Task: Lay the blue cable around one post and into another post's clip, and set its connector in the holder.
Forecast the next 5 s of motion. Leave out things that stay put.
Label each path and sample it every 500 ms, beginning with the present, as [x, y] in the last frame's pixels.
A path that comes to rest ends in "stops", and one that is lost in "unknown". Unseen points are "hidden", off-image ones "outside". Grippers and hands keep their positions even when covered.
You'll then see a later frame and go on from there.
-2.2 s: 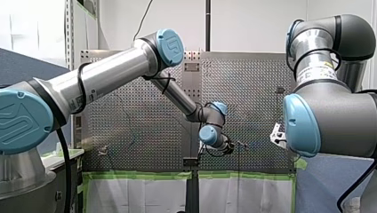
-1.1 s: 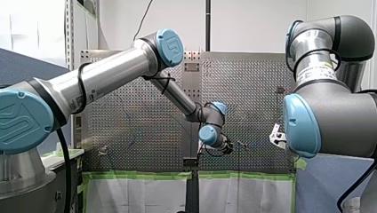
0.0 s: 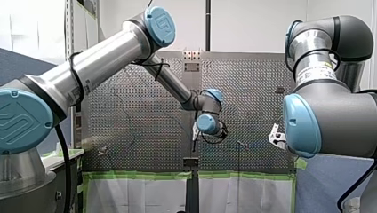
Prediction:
robot's left gripper: [224, 133] [215, 123] [210, 116] [205, 108] [199, 98] [192, 92] [185, 84] [174, 89] [167, 102] [159, 115] [155, 122]
robot's right gripper: [278, 140] [276, 140] [275, 140] [275, 139] [273, 139] [273, 139] [272, 140] [272, 140] [272, 139] [275, 135] [269, 124]

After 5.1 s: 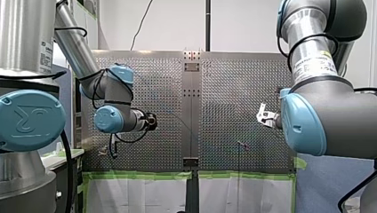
robot's right gripper: [267, 121] [257, 105] [260, 90] [268, 77] [279, 85] [285, 86] [286, 94] [285, 96] [284, 91] [281, 90] [287, 90]

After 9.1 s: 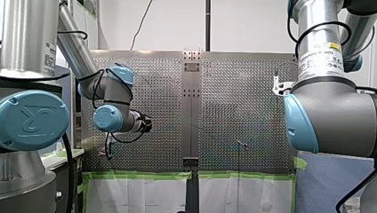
robot's left gripper: [149, 124] [149, 124] [149, 124] [149, 124] [149, 124] [149, 125] [149, 125] [147, 123] [145, 115] stops
robot's right gripper: [282, 90] [282, 90] [284, 90] [289, 90] [298, 93] [305, 95] [304, 98] [289, 102] [270, 97] [258, 99] [243, 102]

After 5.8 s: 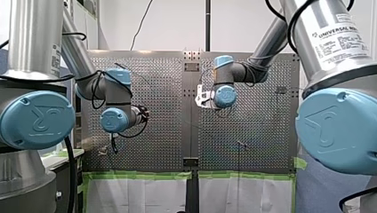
robot's left gripper: [145, 114] [144, 113] [135, 118] [137, 118] [140, 121] stops
robot's right gripper: [217, 104] [202, 107] [205, 118] [207, 118] [202, 119] [201, 117] stops

